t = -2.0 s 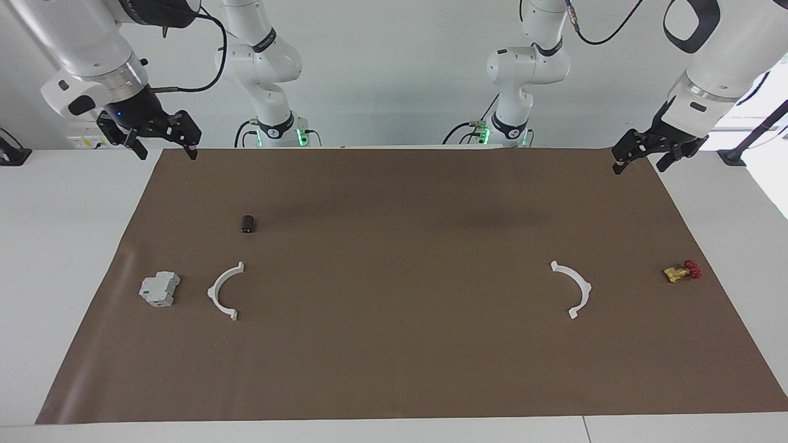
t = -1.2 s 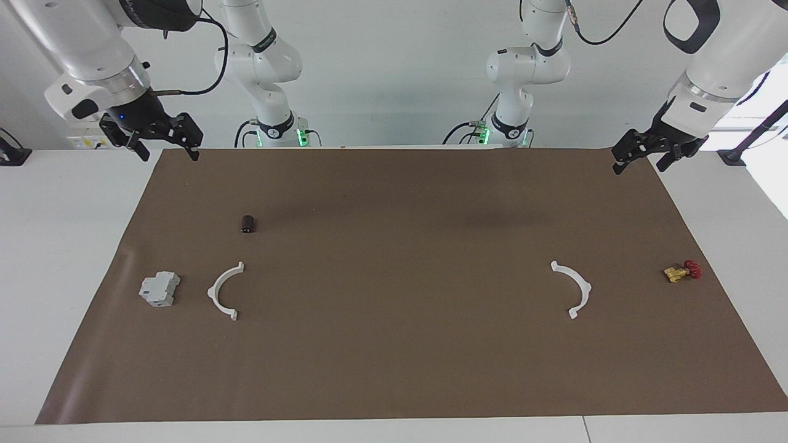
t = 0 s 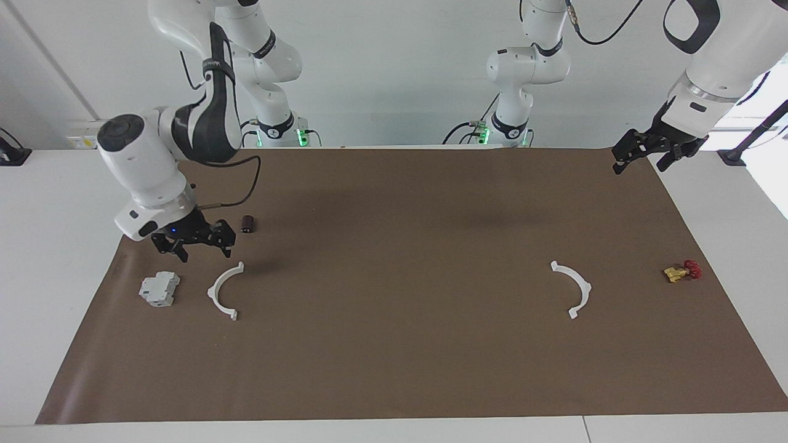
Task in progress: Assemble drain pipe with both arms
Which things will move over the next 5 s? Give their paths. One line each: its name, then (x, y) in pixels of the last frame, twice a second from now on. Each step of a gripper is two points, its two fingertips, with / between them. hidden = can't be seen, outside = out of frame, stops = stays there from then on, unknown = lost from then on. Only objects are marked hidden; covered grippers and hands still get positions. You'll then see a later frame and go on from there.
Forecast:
white half-ring pipe clamp: (224, 290) (224, 290) (224, 290) (228, 289) (241, 284) (320, 277) (372, 267) stops
white half-ring pipe clamp: (574, 288) (574, 288) (574, 288) (574, 288) (574, 288) (574, 288) (574, 288) (574, 288) (569, 287) (539, 281) (467, 274)
robot's left gripper: (620, 170)/(661, 167) (620, 170)/(661, 167) (612, 171)/(654, 169) (602, 204)/(642, 202) (585, 249)/(621, 247) (578, 272)/(613, 269) (574, 287)/(605, 284) (582, 292)/(597, 290) (586, 286)/(593, 286) (532, 280)/(540, 280) (456, 273)/(463, 272)
robot's right gripper: (188, 261)/(228, 257) (196, 286)/(231, 279) (203, 294)/(229, 289) (211, 296)/(219, 294) (235, 291)/(243, 289) (348, 273)/(356, 272) (358, 272)/(365, 271) (359, 273)/(366, 272) (355, 273)/(377, 270) (296, 249)/(334, 250) (222, 174)/(264, 179)

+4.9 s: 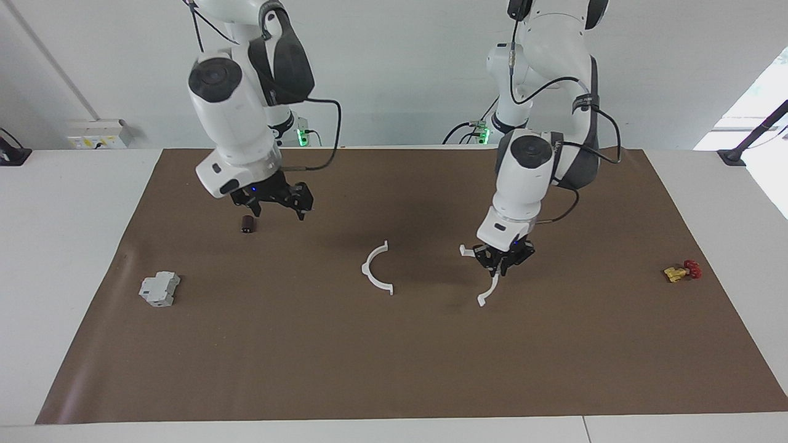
white half-ring pipe clamp: (483, 274) (418, 273) (410, 270) (405, 268) stops
robot's left gripper: (469, 273)/(476, 272) (430, 276)/(437, 275) (419, 273)/(427, 273) (414, 271)/(421, 271) (410, 269)/(417, 269) (409, 268)/(416, 268) (410, 269)/(417, 269) (410, 269)/(417, 269) (401, 268)/(425, 268) (422, 267)/(458, 265) (505, 257)/(541, 250)
robot's right gripper: (235, 186)/(277, 191) (199, 157)/(242, 161) (184, 149)/(227, 153) (181, 149)/(224, 153) (178, 153)/(221, 157) (166, 155)/(208, 159) stops

